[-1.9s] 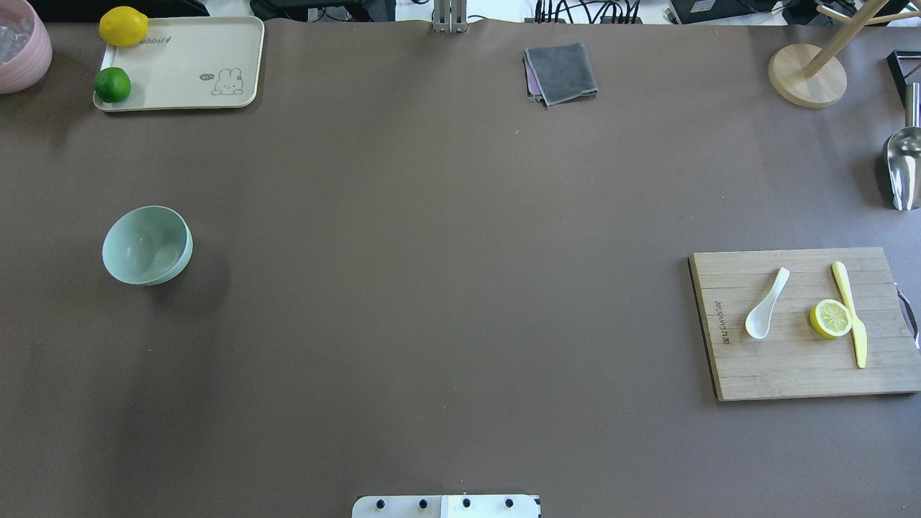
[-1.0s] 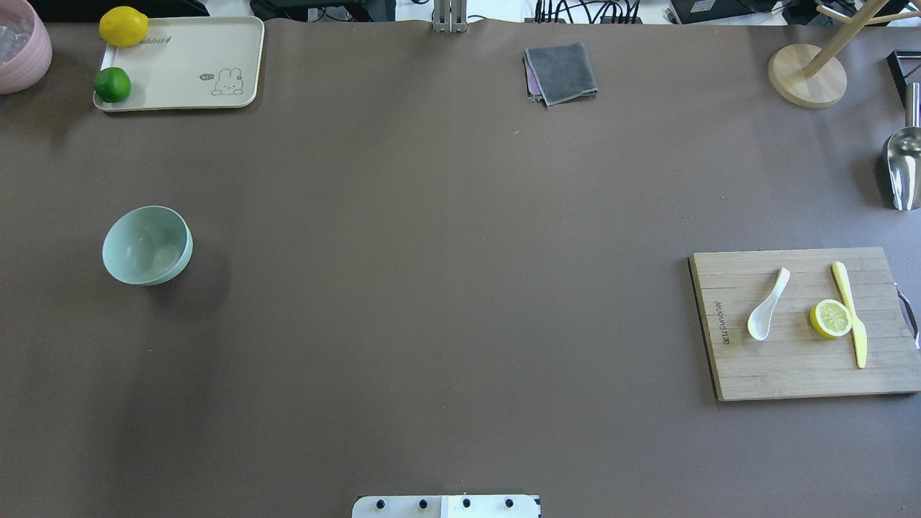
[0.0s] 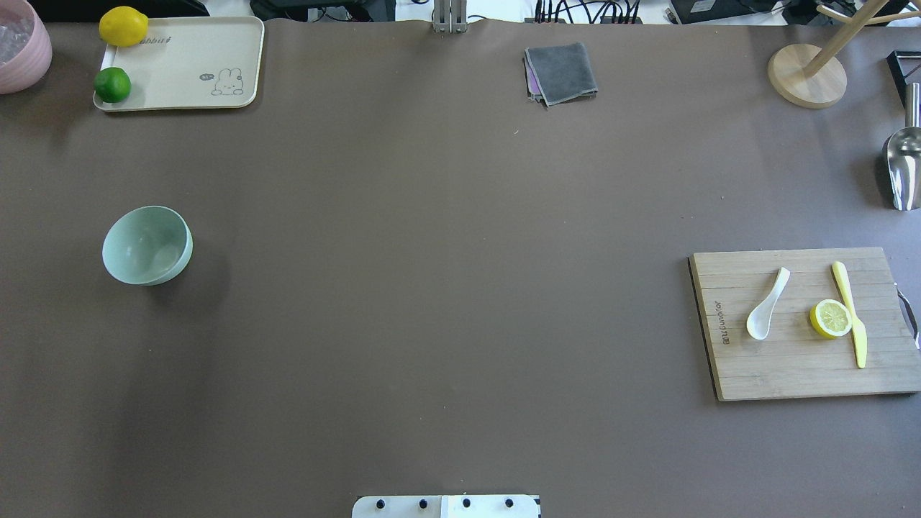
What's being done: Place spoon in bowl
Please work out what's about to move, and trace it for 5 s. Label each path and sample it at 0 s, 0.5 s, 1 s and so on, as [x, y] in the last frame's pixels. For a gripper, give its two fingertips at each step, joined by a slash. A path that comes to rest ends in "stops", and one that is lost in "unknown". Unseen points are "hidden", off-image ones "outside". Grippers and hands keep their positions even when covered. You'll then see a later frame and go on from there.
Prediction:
robot's left gripper: outside outside outside outside outside outside [25, 178]/[68, 183] [80, 205]/[122, 214] [102, 215]/[142, 225] [105, 227]/[144, 236] [117, 240]/[143, 246]
robot's right gripper: outside outside outside outside outside outside outside outside outside [890, 214]/outside [869, 221]/[915, 218]

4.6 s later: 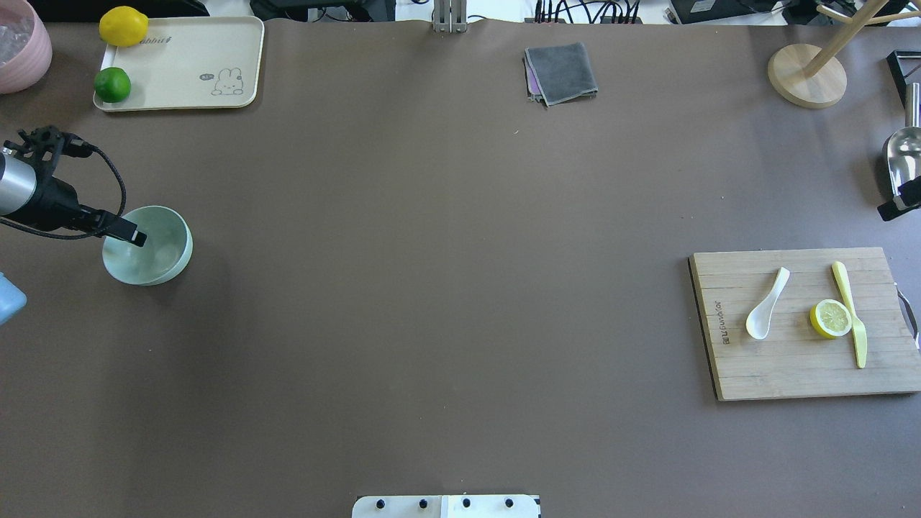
pale green bowl: [147, 245] [147, 245] [184, 220] [242, 201] [348, 204] [421, 214] [438, 237] [448, 249] stops
robot's left gripper: [105, 231]/[144, 240] [125, 243]/[140, 247] [148, 237]/[150, 238] [232, 178]/[234, 177] [332, 183]/[335, 183] [399, 231]/[401, 231] [414, 255]/[417, 255] [389, 250]/[432, 247] [367, 225]/[418, 220] stops
robot's right gripper: [882, 216]/outside [867, 222]/[913, 219] [854, 225]/[902, 224] [827, 231]/[880, 231] [806, 232]/[863, 241] [799, 229]/[857, 243] [787, 233]/[846, 247] [780, 240]/[839, 254] [765, 252]/[824, 267] [757, 262]/[806, 276] [751, 261]/[792, 274]

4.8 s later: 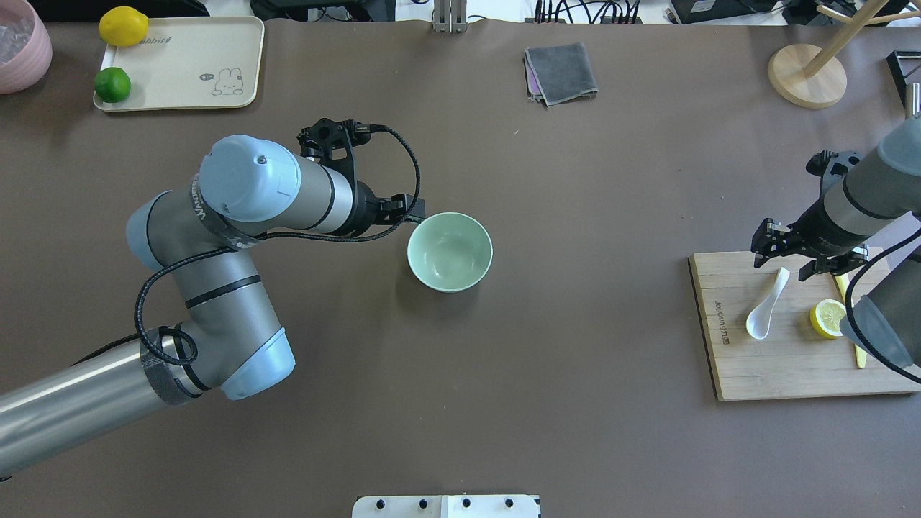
white soup spoon: [766, 307] [766, 307] [766, 307] [766, 307] [768, 308] [775, 308] [765, 291] [711, 257] [623, 233] [548, 222] [495, 218]
robot's left gripper: [365, 221]/[417, 216] [362, 222]/[413, 217] [358, 223]/[410, 218] [354, 225]/[405, 219] [353, 225]/[405, 219] [352, 225]/[403, 219] [317, 218]/[368, 220] [208, 187]/[260, 196] [123, 157]/[177, 170] [68, 168]/[124, 180] [3, 187]/[62, 195]
robot's right gripper: [757, 263]/[798, 275] [749, 260]/[789, 274] [761, 274]/[804, 288] [757, 287]/[800, 300] [764, 293]/[787, 299] [771, 293]/[775, 294] [768, 275]/[773, 276] [696, 229]/[700, 230] [616, 203]/[621, 204] [543, 195]/[548, 196] [486, 186]/[491, 187]

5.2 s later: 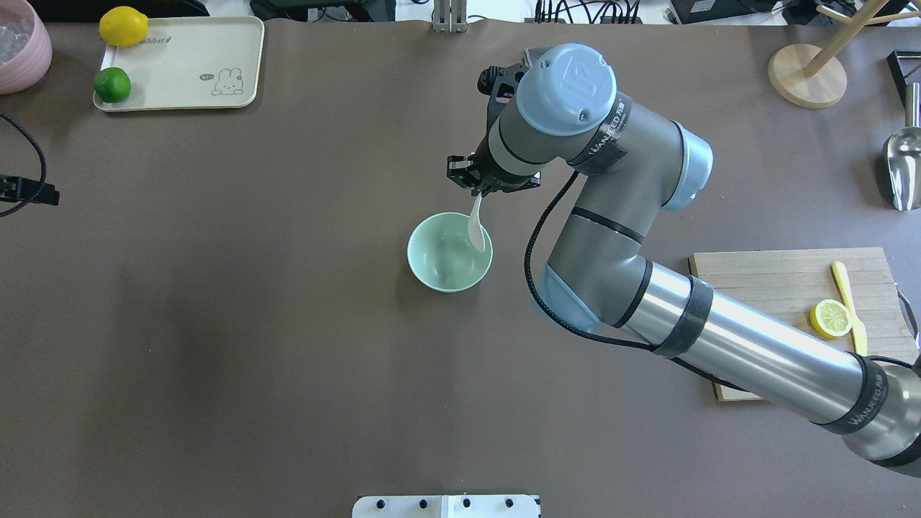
white soup spoon: [476, 216] [463, 224] [453, 240] stops
robot's left gripper: outside/[54, 197] outside/[45, 196] outside/[43, 198] outside/[42, 198] outside/[41, 196] outside/[1, 200] outside outside stops
robot's right gripper: [475, 190]/[480, 191] [460, 203]/[464, 204] [451, 222]/[456, 222] [442, 218]/[453, 218] [431, 183]/[481, 188] [530, 145]/[588, 144] [685, 134]/[739, 126] [843, 169]/[895, 161] outside outside outside

